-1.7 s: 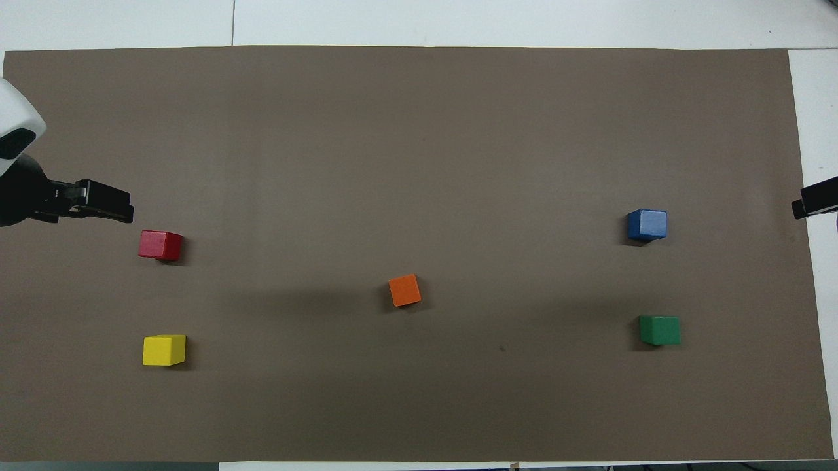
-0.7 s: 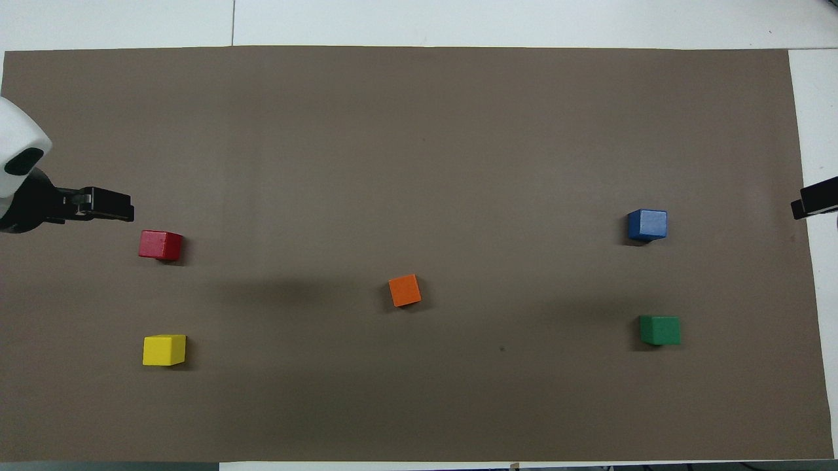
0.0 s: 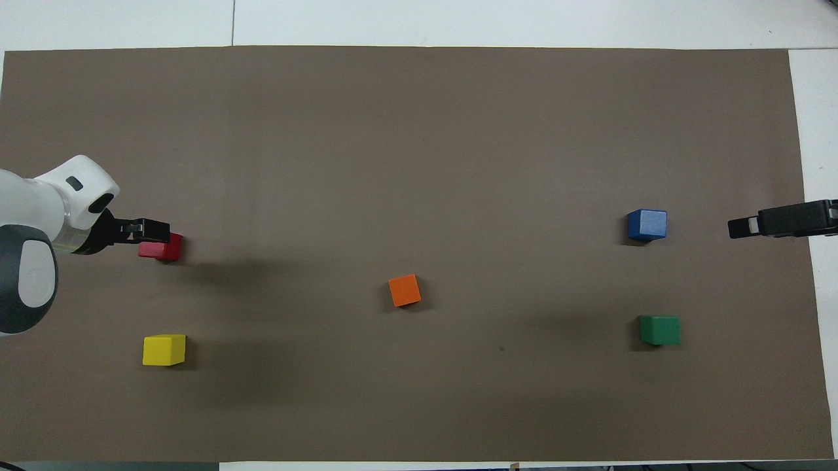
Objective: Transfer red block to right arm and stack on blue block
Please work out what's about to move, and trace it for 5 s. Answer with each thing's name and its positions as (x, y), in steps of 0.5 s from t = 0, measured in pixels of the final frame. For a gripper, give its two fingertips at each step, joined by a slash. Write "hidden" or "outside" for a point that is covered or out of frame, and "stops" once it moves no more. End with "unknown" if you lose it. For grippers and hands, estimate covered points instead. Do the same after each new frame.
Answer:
red block: (161, 245) (161, 245) (161, 245) (161, 245) (155, 237) (158, 222) (204, 214) (253, 207) (287, 208) (308, 211) (319, 213)
robot's left gripper: (163, 235)/(111, 237) (166, 236)/(117, 237) (172, 248)/(124, 246) (176, 247)/(131, 245) (168, 237)/(141, 238) (164, 210)/(136, 225) (219, 198)/(199, 230) (268, 189)/(256, 230) (292, 185)/(283, 230) (317, 191)/(306, 237) (325, 191)/(315, 238)
robot's right gripper: (773, 228)/(732, 229) (738, 230)/(728, 227) (669, 233)/(684, 232) (615, 244)/(654, 242) (556, 247)/(610, 240) (513, 246)/(574, 237) (464, 235)/(518, 228) (419, 213)/(456, 209) (372, 205)/(405, 203) (336, 200)/(372, 201) (317, 194)/(352, 196)

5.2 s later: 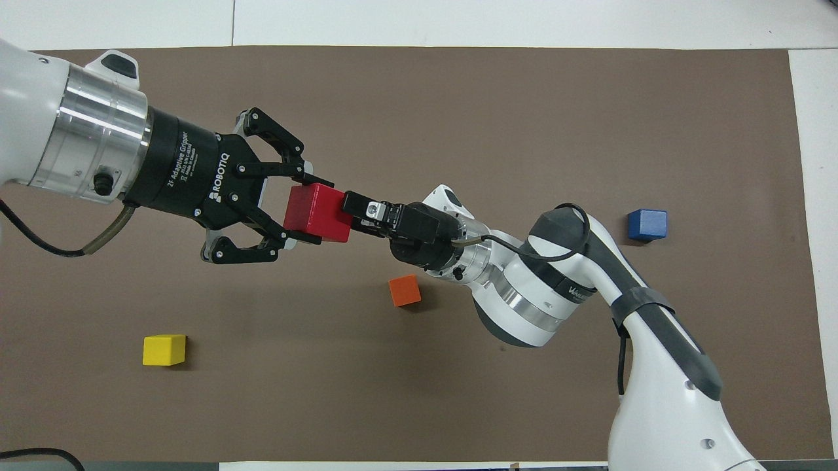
red block: (318, 212) (316, 210) (316, 209) (316, 207) (327, 198) (392, 154) (428, 157) (492, 174) (540, 197) (591, 186) (639, 169)
robot's left gripper: (325, 190)/(315, 236) (325, 188)/(314, 235) (322, 186)/(312, 233) (323, 182)/(312, 235) (321, 164)/(303, 247) (320, 159)/(303, 243) (292, 163)/(269, 238) (221, 179)/(178, 232) (163, 198)/(102, 228) (118, 209)/(46, 218) (113, 212)/(39, 217)
robot's right gripper: (310, 198)/(346, 200) (302, 197)/(330, 195) (302, 195)/(324, 192) (302, 193)/(325, 190) (313, 184)/(336, 179) (369, 138)/(395, 122) (400, 144)/(422, 125) (472, 164)/(480, 145) (526, 189)/(521, 179) (587, 176)/(567, 174) (643, 156)/(614, 159)

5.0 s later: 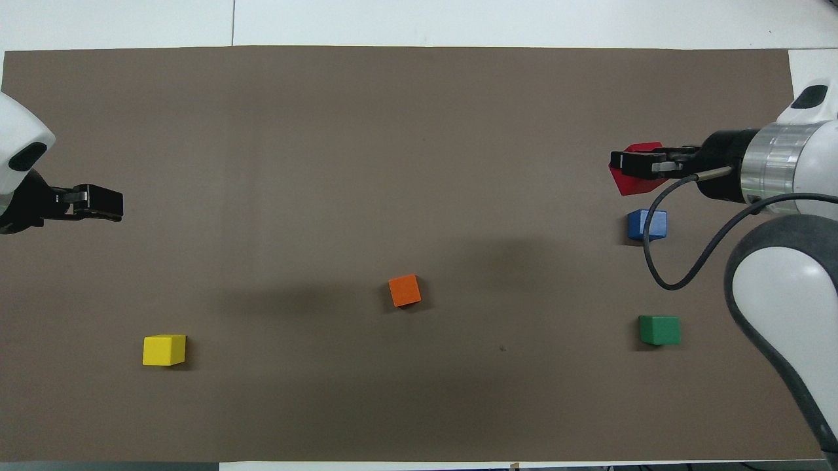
red block: (640, 169) (672, 171) (678, 183) (670, 194) (661, 199) (657, 204) stops
robot's left gripper: (113, 212)/(39, 217) (111, 214)/(38, 221) (100, 213)/(27, 222) (91, 213)/(18, 224) (95, 219)/(22, 229) (100, 219)/(27, 229) (101, 220)/(28, 229) (101, 221)/(28, 230) (103, 225)/(30, 234) stops
robot's right gripper: (645, 156)/(615, 158) (683, 154)/(650, 158) (681, 172)/(649, 177) (680, 180)/(650, 185) (669, 188)/(640, 190) (664, 194)/(636, 194) (665, 201)/(638, 201) (665, 202)/(638, 200) (666, 202)/(638, 200) (667, 204)/(637, 202) (673, 207)/(632, 205)

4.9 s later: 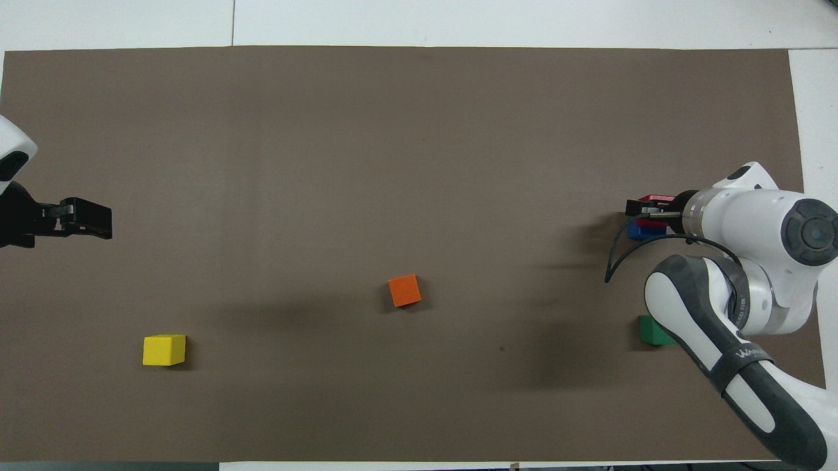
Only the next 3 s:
robot's left gripper: (103, 230)/(30, 238) (120, 229)/(48, 237) (130, 227)/(61, 236) stops
robot's right gripper: (671, 207)/(632, 205) (679, 204)/(632, 201) (718, 190)/(663, 186) (798, 183)/(731, 185) (821, 203)/(752, 205) outside/(787, 206) outside/(780, 204)

